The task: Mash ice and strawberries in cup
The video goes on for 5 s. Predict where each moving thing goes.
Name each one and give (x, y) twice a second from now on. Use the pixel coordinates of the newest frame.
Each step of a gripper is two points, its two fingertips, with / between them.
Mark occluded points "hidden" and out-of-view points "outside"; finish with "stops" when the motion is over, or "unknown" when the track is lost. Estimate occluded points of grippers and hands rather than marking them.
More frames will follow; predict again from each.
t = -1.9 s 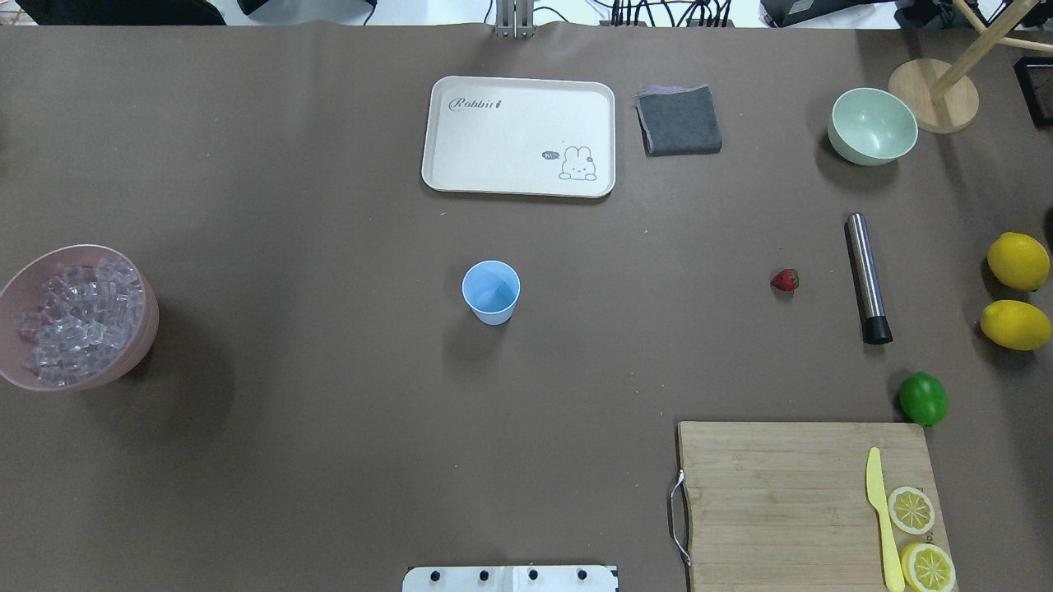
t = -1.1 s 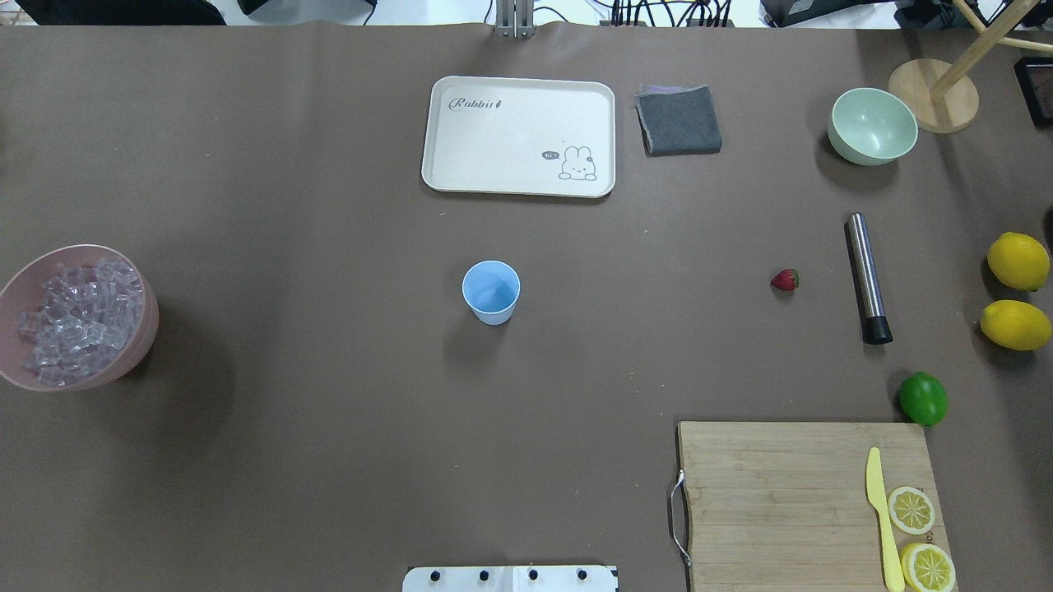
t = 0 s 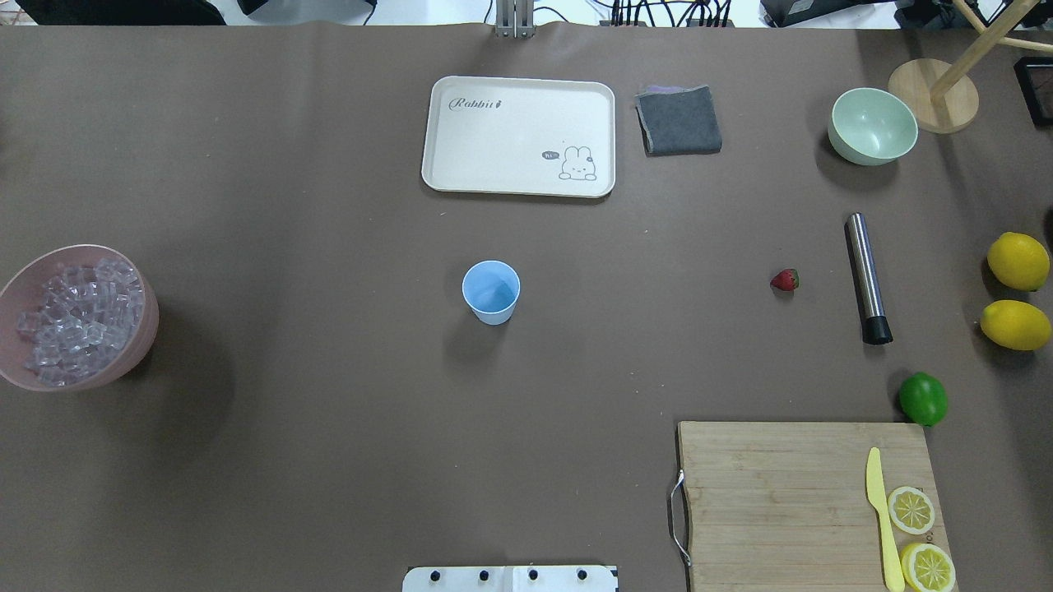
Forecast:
robot's left gripper: outside outside outside outside outside outside outside outside outside outside/(45, 226) outside/(62, 252)

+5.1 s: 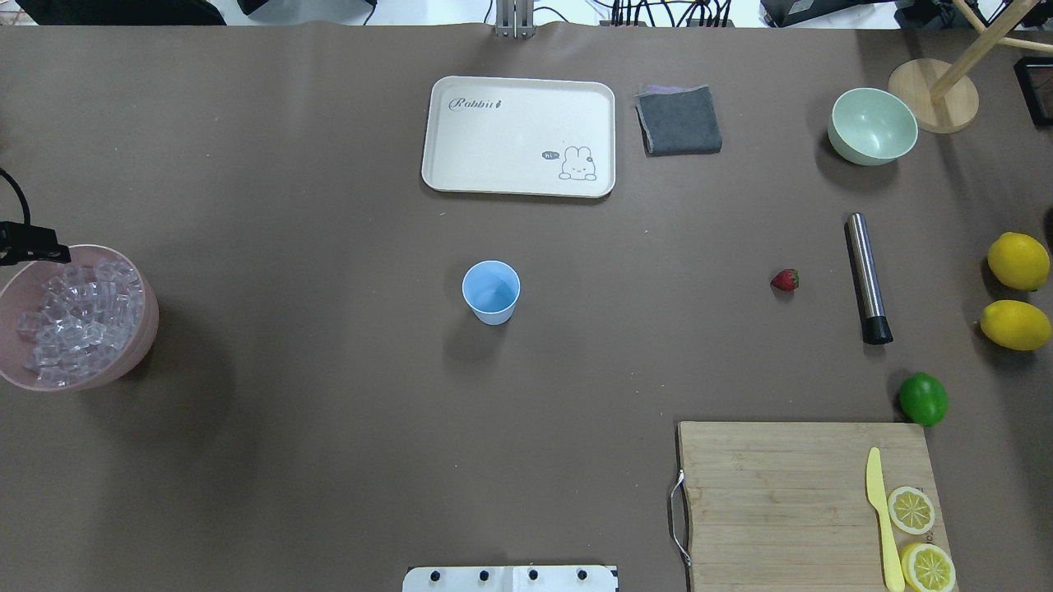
clear ice cube: (76, 317) (76, 317) (76, 317) (76, 317) (76, 317) (76, 317) (76, 320) (77, 324) (73, 325) (70, 305) (68, 280)
robot's left gripper: outside/(64, 256) (6, 299)/(70, 280) (24, 311)/(82, 296) (30, 313)/(78, 302) (33, 314)/(78, 305) (40, 318)/(83, 309) (46, 323)/(88, 315) (48, 324)/(86, 317) (55, 323)/(82, 318) (56, 317)/(78, 312) (27, 290)/(50, 285)

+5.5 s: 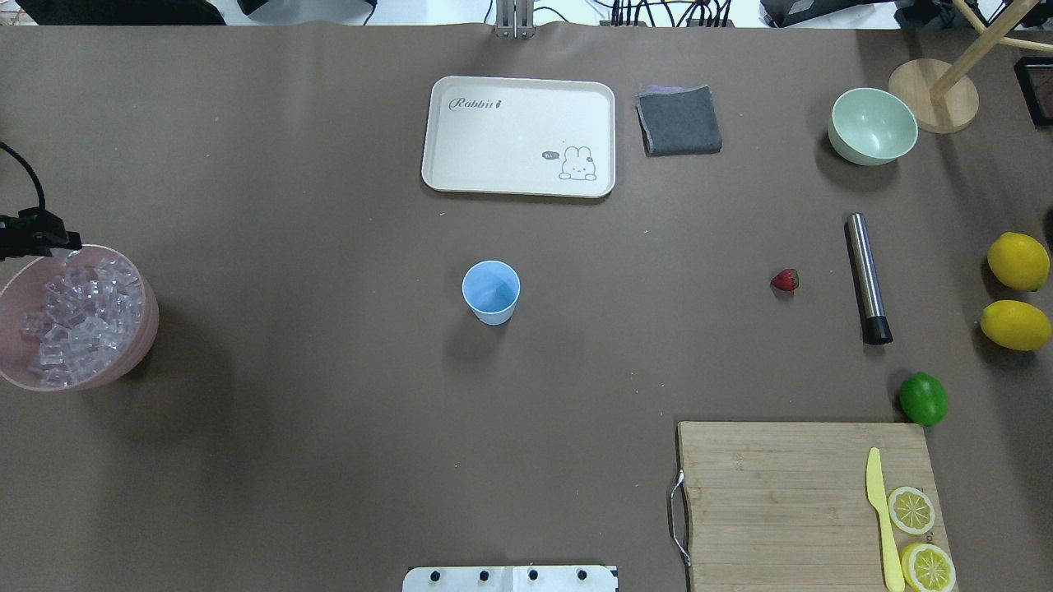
clear ice cube: (66, 257) (213, 201) (356, 201) (441, 226) (472, 254) (486, 273) (490, 281) (494, 292) stops
robot's left gripper: (58, 245)/(80, 238) (199, 181)/(219, 173) (364, 194)/(386, 188) (429, 215)/(451, 209) (457, 248)/(478, 243) (469, 267)/(491, 263) (471, 273)/(493, 269) (475, 281)/(512, 275) (453, 258)/(516, 246) (343, 197)/(411, 181) (221, 176)/(291, 158)

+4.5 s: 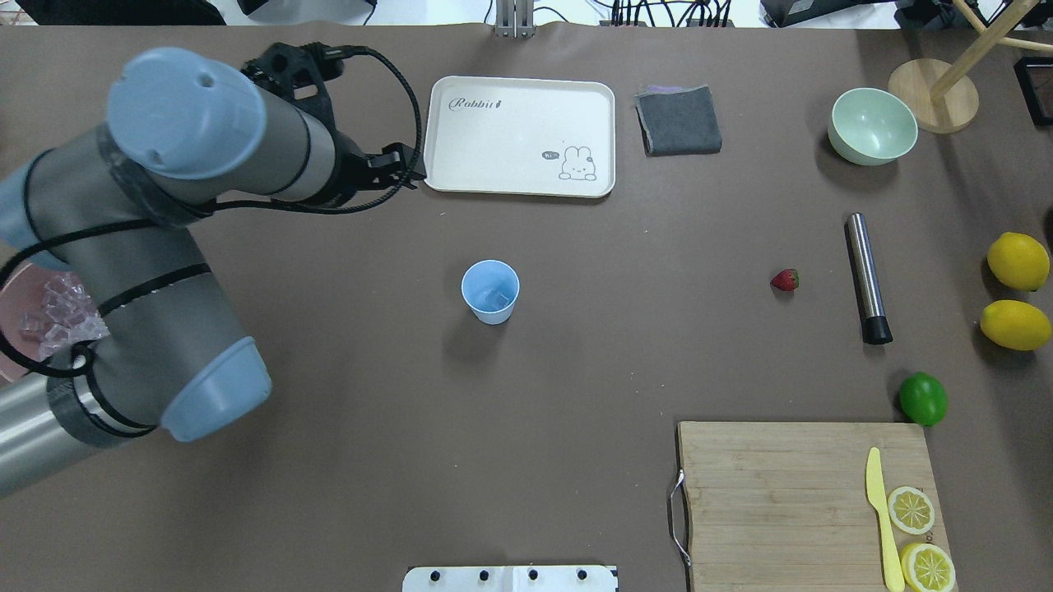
robot's left gripper: (341, 196)/(410, 180) (220, 176)/(290, 158) (145, 169)/(223, 158) (80, 224)/(156, 216) (34, 269)/(110, 254) (21, 289)/(92, 261) (36, 313)/(105, 285) (57, 333)/(124, 304) (53, 343)/(118, 315) (58, 347)/(111, 325) (61, 358)/(117, 335)

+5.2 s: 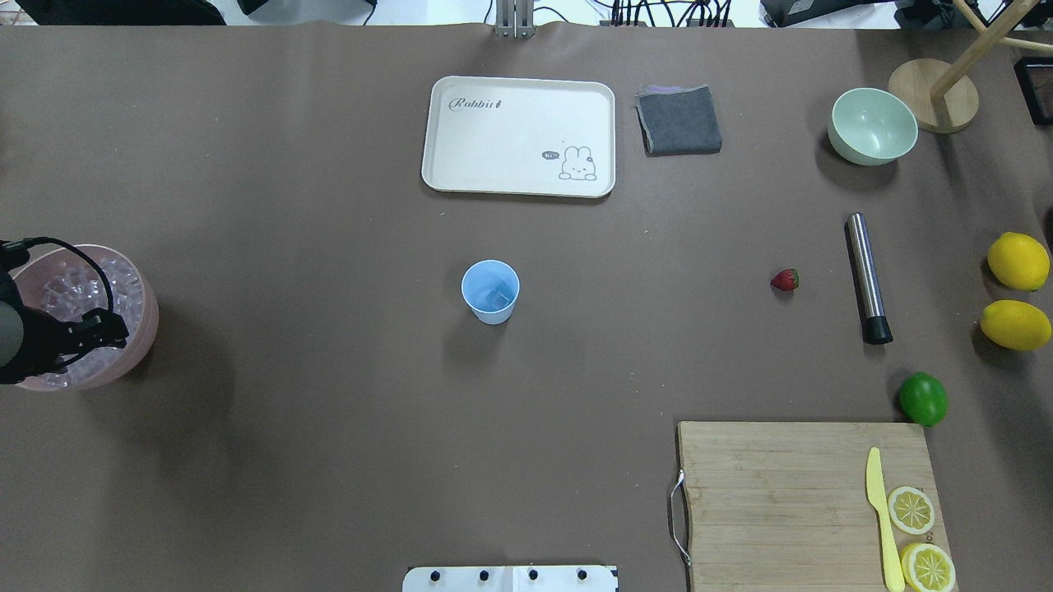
clear ice cube: (112, 345) (116, 348) (115, 351) (102, 350) (112, 320) (154, 256) (250, 232) (395, 243) (471, 259) (485, 277) (486, 291)
robot's left gripper: (64, 362)/(121, 340) (71, 371)/(127, 348) (81, 374)/(127, 355) (89, 363)/(107, 356) (65, 335)/(82, 327) (77, 270)/(93, 264) (275, 199)/(289, 192) (414, 233)/(428, 226) (456, 256)/(469, 250) (471, 278)/(485, 273) (464, 283)/(495, 270)

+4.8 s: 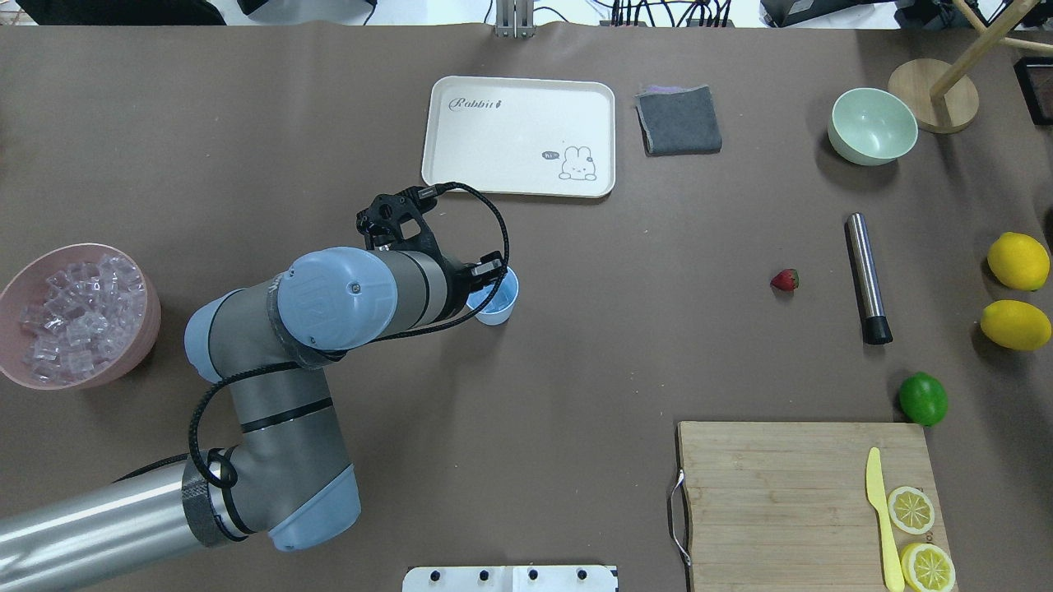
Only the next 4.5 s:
robot's left gripper: (471, 282)/(490, 274) (428, 263)/(486, 239) (264, 223)/(331, 213) (87, 253)/(160, 253) (24, 279)/(96, 284) (38, 286)/(98, 291) (50, 296)/(100, 301) (67, 300)/(114, 305) (69, 305)/(114, 309) (65, 309)/(109, 313)

